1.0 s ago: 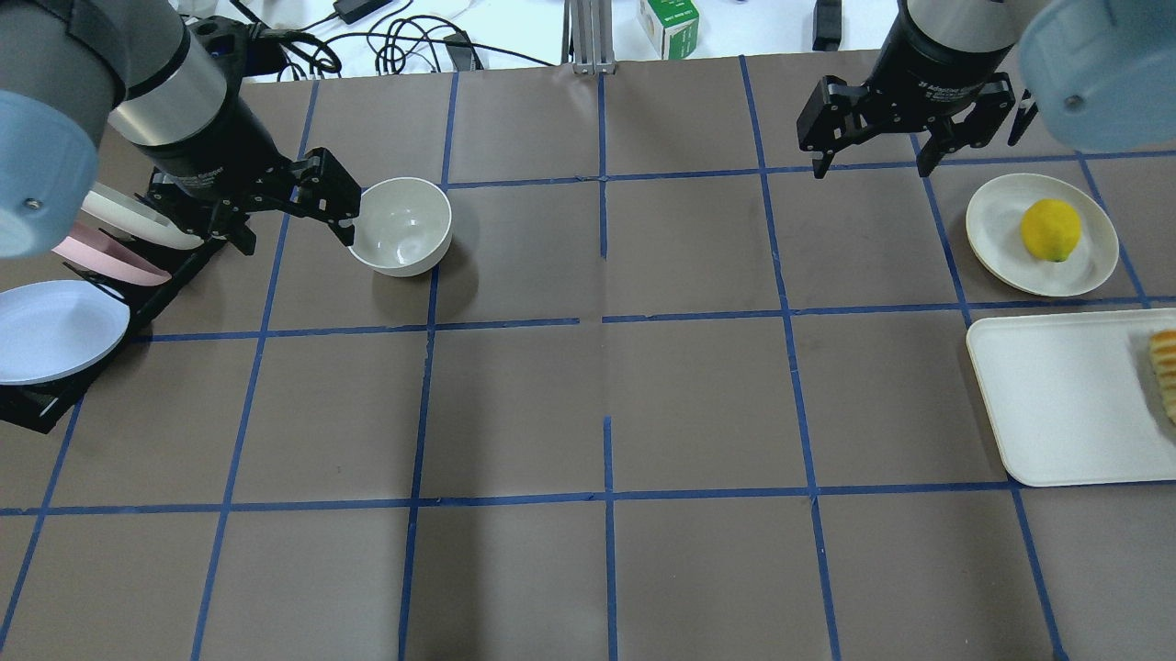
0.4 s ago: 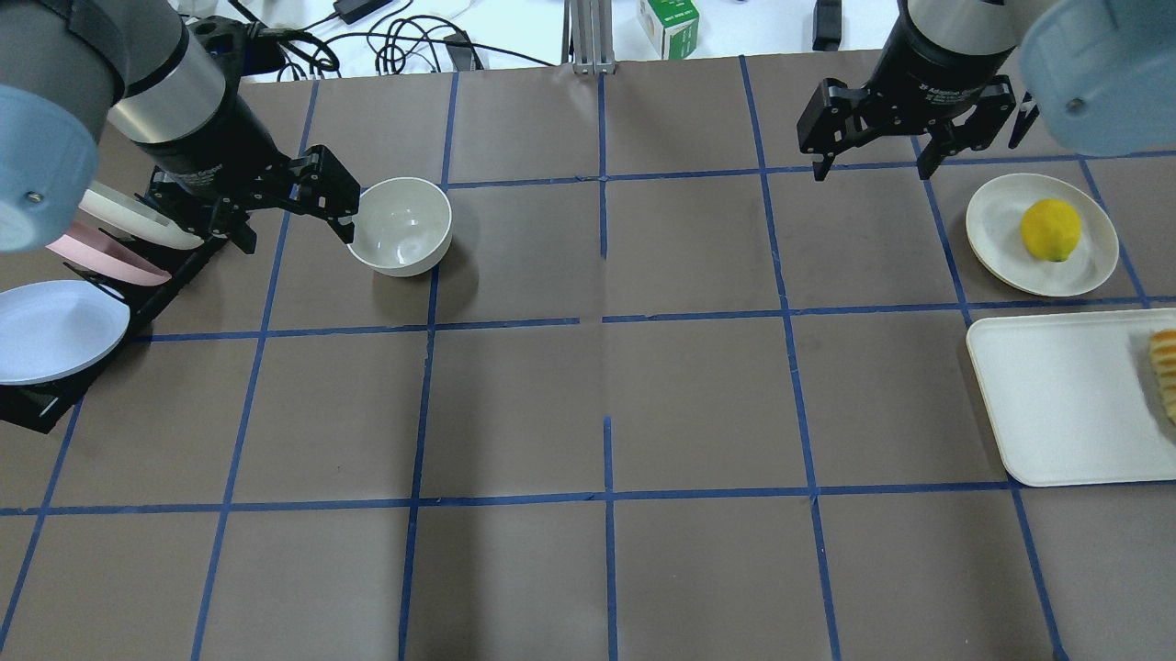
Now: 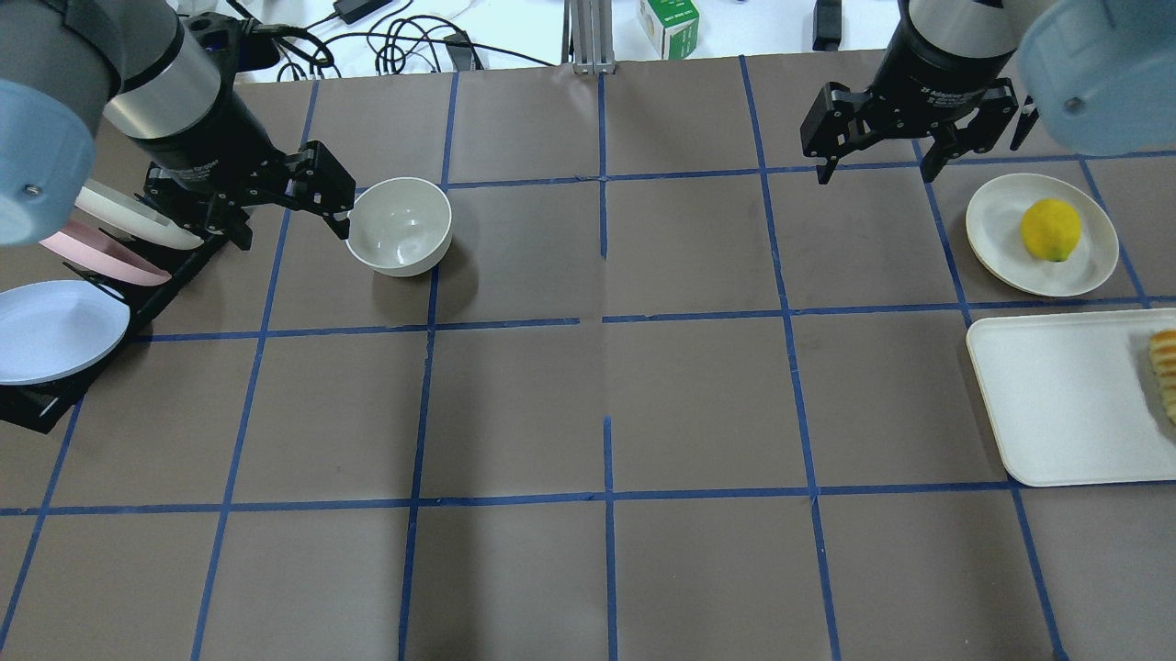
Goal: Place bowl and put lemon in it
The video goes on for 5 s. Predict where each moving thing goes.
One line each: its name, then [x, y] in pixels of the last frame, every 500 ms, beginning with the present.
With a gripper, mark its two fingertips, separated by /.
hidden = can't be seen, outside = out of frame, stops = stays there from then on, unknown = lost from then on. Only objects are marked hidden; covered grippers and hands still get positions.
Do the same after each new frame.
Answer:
white bowl: [399, 226] [399, 226] [399, 226] [399, 226] [399, 226] [399, 226] [401, 225] [429, 219] [498, 230] [581, 267] [601, 281]
yellow lemon: [1051, 229] [1051, 229] [1051, 229] [1051, 229] [1053, 229] [1058, 229] [1071, 222] [1114, 193] [1104, 172] [989, 170] [860, 178]
robot's left gripper: [254, 241]/[343, 231] [257, 242]/[345, 230] [266, 226]/[350, 214] [262, 206]/[336, 193] [280, 223]/[344, 210] [316, 247]/[372, 235] [355, 254]/[375, 249] [378, 235]/[378, 235] [474, 238]/[474, 238] [533, 288]/[533, 288] [555, 296]/[555, 296]
robot's right gripper: [824, 176]/[920, 175] [836, 174]/[931, 171] [984, 166]/[1077, 160] [1042, 192]/[1116, 180] [1023, 224]/[1085, 211] [1037, 243]/[1095, 233] [1048, 245]/[1086, 239] [1105, 210]/[1152, 205] [1097, 189]/[1156, 184] [952, 184]/[1010, 180] [821, 189]/[875, 185]

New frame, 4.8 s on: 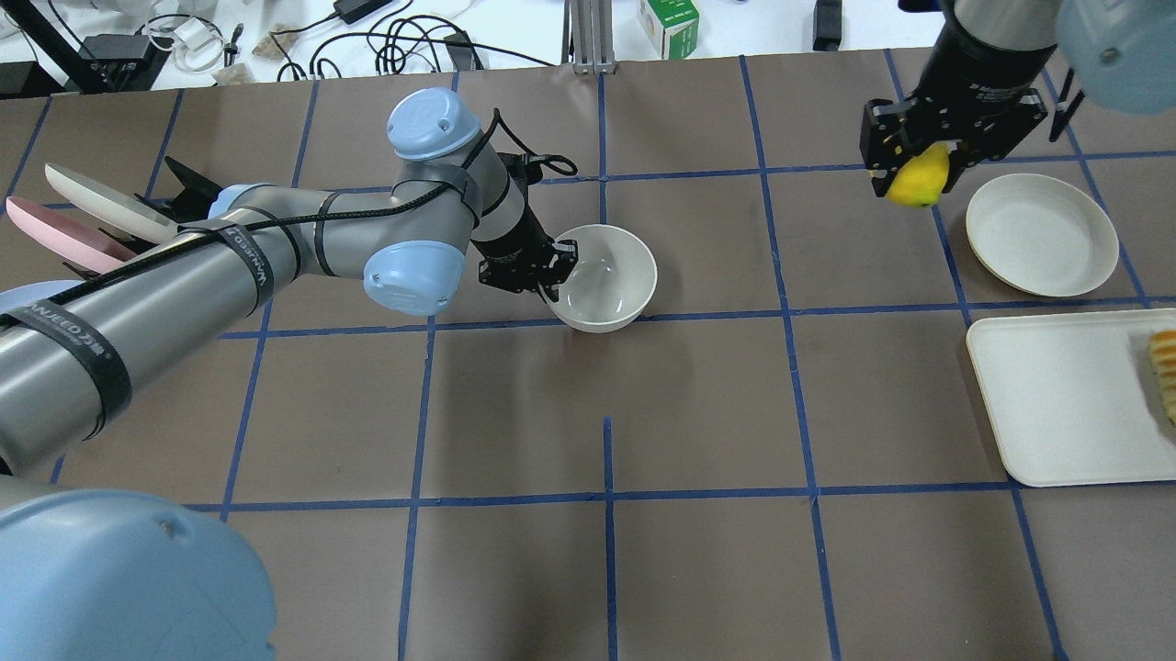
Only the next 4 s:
yellow lemon: [917, 174] [792, 181] [709, 199] [650, 233] [606, 271] [602, 297] stops
robot's left gripper: [551, 295]/[551, 295] [549, 296]/[560, 293] [485, 263]/[547, 248] [376, 223]/[452, 211] [292, 217]/[381, 204] [259, 226]/[355, 217] [256, 233]/[352, 225] [246, 242]/[341, 236] [244, 249]/[341, 242]
robot's right gripper: [881, 189]/[937, 186] [757, 194]/[808, 190] [677, 211]/[723, 210] [600, 255]/[643, 253] [583, 292]/[624, 290] [586, 304]/[627, 301] [583, 260]/[651, 257] [696, 183]/[780, 184] [798, 197]/[893, 197]

